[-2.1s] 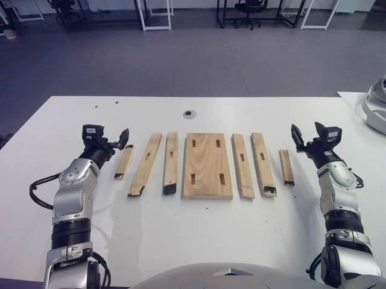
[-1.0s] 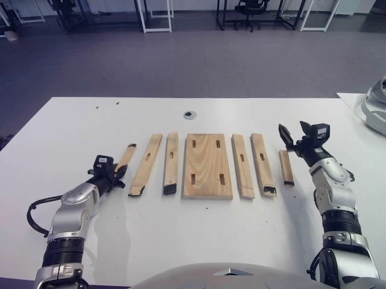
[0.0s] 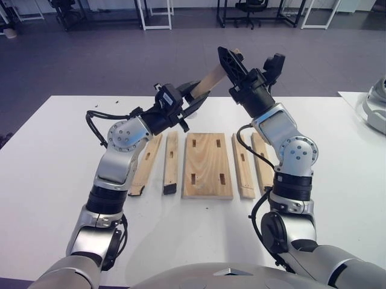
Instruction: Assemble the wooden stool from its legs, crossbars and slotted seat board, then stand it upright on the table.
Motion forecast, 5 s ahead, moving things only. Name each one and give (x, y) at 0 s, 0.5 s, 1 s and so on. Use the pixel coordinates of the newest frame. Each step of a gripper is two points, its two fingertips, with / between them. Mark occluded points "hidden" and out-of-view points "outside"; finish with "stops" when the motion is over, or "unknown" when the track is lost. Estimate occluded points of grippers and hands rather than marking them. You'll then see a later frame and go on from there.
short wooden crossbar: (214, 76) (255, 140) (259, 144) (254, 146) (259, 143) (258, 144) (251, 140) (239, 127) (226, 115) (208, 126) (179, 145)
slotted wooden leg: (243, 166) (243, 166) (244, 166) (251, 166) (253, 164) (252, 163) (247, 157) (227, 138) (206, 120) (185, 131) (153, 151)
slotted wooden leg with frayed tape: (264, 164) (264, 164) (264, 164) (266, 165) (268, 164) (270, 163) stops
left gripper: (201, 81)/(210, 91) (188, 90)/(203, 105) (168, 100)/(185, 110) (167, 103)/(185, 113) (166, 104)/(184, 113) (167, 106)/(185, 113) (173, 108)/(189, 111) (181, 101)/(192, 101) (189, 95)/(194, 92) (166, 107)/(171, 104) (135, 131)/(140, 127)
right gripper: (218, 48)/(228, 51) (260, 122)/(271, 122) (263, 128)/(272, 128) (250, 132)/(256, 131) (243, 153)/(263, 149) (242, 169)/(262, 163) (244, 163)/(259, 158) (229, 150)/(243, 140) (213, 137)/(226, 123) (223, 150)/(235, 135) (235, 172)/(244, 155)

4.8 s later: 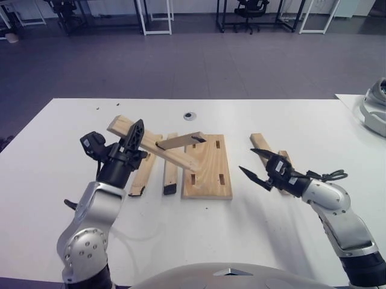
short wooden crossbar: (181, 141) (176, 151) (189, 155) (205, 155) (228, 160) stops
slotted wooden leg: (154, 144) (152, 160) (160, 151) (173, 148) (195, 158) stops
slotted wooden leg with black taped end: (171, 163) (171, 163) (169, 162) (167, 161) (167, 161) (167, 161) (175, 148) (204, 88) (225, 69) (277, 122) (278, 156)
slotted wooden seat board: (207, 166) (206, 166) (199, 165) (205, 164) (218, 167) stops
left gripper: (136, 123)/(142, 119) (133, 143)/(138, 138) (148, 132)/(160, 128) (164, 118)/(189, 118) (181, 92)/(212, 95) (153, 162)/(175, 167) (158, 162)/(176, 166) (175, 113)/(191, 121) (189, 96)/(204, 108) (176, 104)/(195, 119) (154, 147)/(176, 151)
right gripper: (239, 166)/(250, 149) (230, 181)/(236, 164) (223, 178)/(230, 161) (229, 171)/(237, 154) (253, 157)/(264, 142) (255, 154)/(268, 141) (249, 142)/(261, 130) (235, 62)/(246, 60) (242, 14)/(253, 16) (297, 92)/(306, 94) (295, 127)/(303, 131)

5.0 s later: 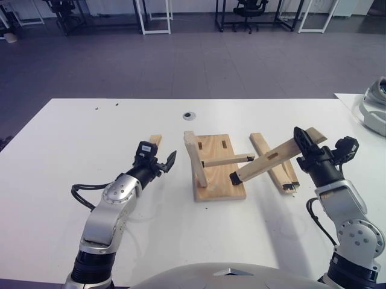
short wooden crossbar: (228, 160) (235, 159) (241, 160) (240, 161) (237, 164) (231, 169) (226, 171) (226, 170) (225, 168) (224, 169) (210, 184)
slotted wooden leg: (195, 158) (203, 161) (211, 164) (212, 166) (207, 167) (200, 170) (195, 171) (194, 168) (194, 164) (191, 165) (179, 168)
slotted wooden leg with black taped end: (278, 156) (274, 152) (271, 151) (270, 151) (268, 154) (265, 160) (262, 163) (261, 162) (260, 161) (259, 162) (245, 192)
slotted wooden seat board: (218, 167) (220, 168) (222, 169) (222, 170) (220, 171) (217, 174) (216, 175) (217, 174) (217, 173) (216, 172) (216, 186)
left gripper: (154, 147)/(176, 151) (162, 146)/(185, 151) (168, 145)/(190, 151) (171, 142)/(193, 149) (172, 140)/(193, 151) (169, 141)/(188, 155) (159, 128)/(179, 144) (140, 95)/(163, 109) (122, 62)/(148, 73) (157, 59)/(183, 74) (137, 116)/(155, 133)
right gripper: (295, 127)/(303, 131) (281, 122)/(291, 124) (272, 122)/(283, 122) (258, 136)/(273, 132) (255, 141)/(273, 134) (275, 129)/(292, 122) (290, 110)/(307, 105) (298, 82)/(315, 77) (306, 54)/(323, 49) (290, 63)/(302, 63) (251, 116)/(261, 109)

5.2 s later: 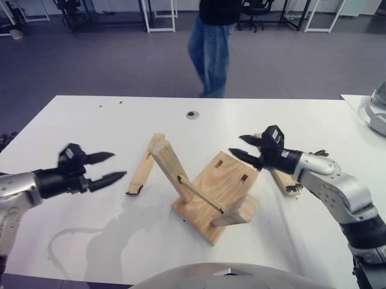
short wooden crossbar: (202, 194) (200, 178) (180, 138) (191, 132) (202, 126) (211, 121) stops
short wooden crossbar: (290, 167) (290, 167) (290, 167) (290, 167) (289, 167) (289, 151) (275, 80) (203, 72) (171, 101) (139, 131) (128, 143)
slotted wooden leg: (171, 170) (182, 151) (191, 117) (190, 117) stops
slotted wooden leg with black taped end: (236, 212) (220, 198) (162, 148) (188, 137) (214, 126) (235, 117) stops
slotted wooden seat board: (216, 195) (223, 188) (209, 176) (208, 174) stops
left gripper: (115, 154)/(127, 172) (174, 172)/(181, 193) (139, 125)/(150, 140) (150, 129)/(162, 144) (161, 132)/(174, 148) (172, 121)/(187, 135) (186, 58)/(204, 62) (193, 47)/(201, 42) (162, 81)/(168, 77) (130, 116)/(135, 112) (119, 129)/(124, 126)
right gripper: (229, 149)/(239, 137) (254, 165)/(255, 149) (255, 149)/(263, 135) (263, 156)/(273, 146) (272, 162)/(284, 156) (281, 151)/(293, 148) (270, 88)/(283, 80) (210, 81)/(223, 68) (231, 102)/(246, 90) (253, 123)/(270, 113) (260, 134)/(277, 124)

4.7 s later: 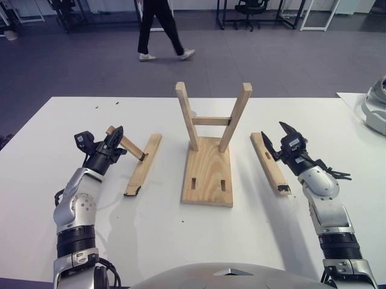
short wooden crossbar: (126, 143) (129, 143) (128, 144) (124, 145) (124, 145) (125, 145) (125, 96) (131, 34) (182, 66) (235, 143) (248, 154)
slotted wooden leg with torn tape: (144, 164) (144, 164) (140, 166) (132, 168) (130, 167) (132, 167) (147, 115) (173, 50) (213, 82) (256, 148) (271, 159)
left gripper: (118, 129)/(122, 126) (121, 129)/(125, 126) (120, 130)/(126, 127) (118, 132)/(125, 129) (118, 143)/(128, 143) (120, 162)/(134, 164) (129, 127)/(146, 134) (145, 75)/(166, 87) (172, 94)/(190, 109) (171, 140)/(184, 158) (170, 172)/(183, 189)
right gripper: (261, 131)/(279, 122) (259, 135)/(276, 126) (257, 137)/(274, 128) (255, 138)/(271, 129) (252, 138)/(269, 128) (250, 138)/(267, 128) (231, 87)/(245, 81) (208, 16)/(219, 16) (228, 29)/(239, 31) (271, 115)/(280, 118) (286, 128)/(294, 131)

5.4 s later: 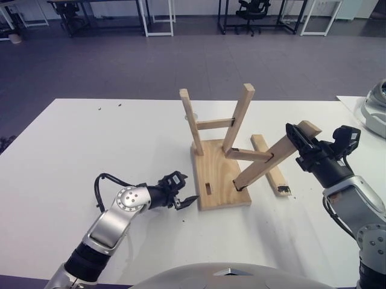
short wooden crossbar: (249, 155) (245, 164) (248, 165) (250, 164) (250, 164) (250, 164) (250, 164) (250, 164) (250, 164) (224, 163) (203, 161)
slotted wooden leg: (192, 122) (197, 125) (198, 125) (198, 125) (198, 125) (198, 125) (198, 125) (198, 125) (198, 125) (192, 119) (188, 114)
slotted wooden leg with torn tape: (277, 155) (278, 155) (280, 153) (282, 152) (282, 152) (283, 152) (283, 152) (283, 152) (283, 152) (258, 157) (238, 161)
slotted wooden leg with frayed tape: (270, 164) (270, 164) (270, 164) (269, 164) (281, 136) (306, 25) (201, 20) (200, 25) (132, 47) (142, 106) (151, 152)
slotted wooden seat board: (220, 174) (229, 174) (231, 174) (232, 173) (232, 173) (232, 173) (232, 173) (232, 173) (232, 173) (217, 171) (206, 169)
left gripper: (188, 176)/(199, 196) (186, 168)/(199, 187) (180, 164)/(193, 182) (172, 156)/(187, 171) (160, 124)/(178, 134) (141, 29)/(163, 28) (163, 0)/(175, 0) (165, 0)/(177, 0) (112, 5)/(120, 0) (127, 76)/(134, 71) (140, 132)/(146, 128)
right gripper: (286, 123)/(296, 126) (277, 127)/(288, 127) (306, 71)/(324, 69) (298, 100)/(316, 94) (277, 152)/(294, 144) (301, 59)/(324, 51) (217, 57)/(236, 29) (215, 60)/(234, 33) (287, 120)/(306, 108) (257, 154)/(272, 139) (232, 181)/(244, 163)

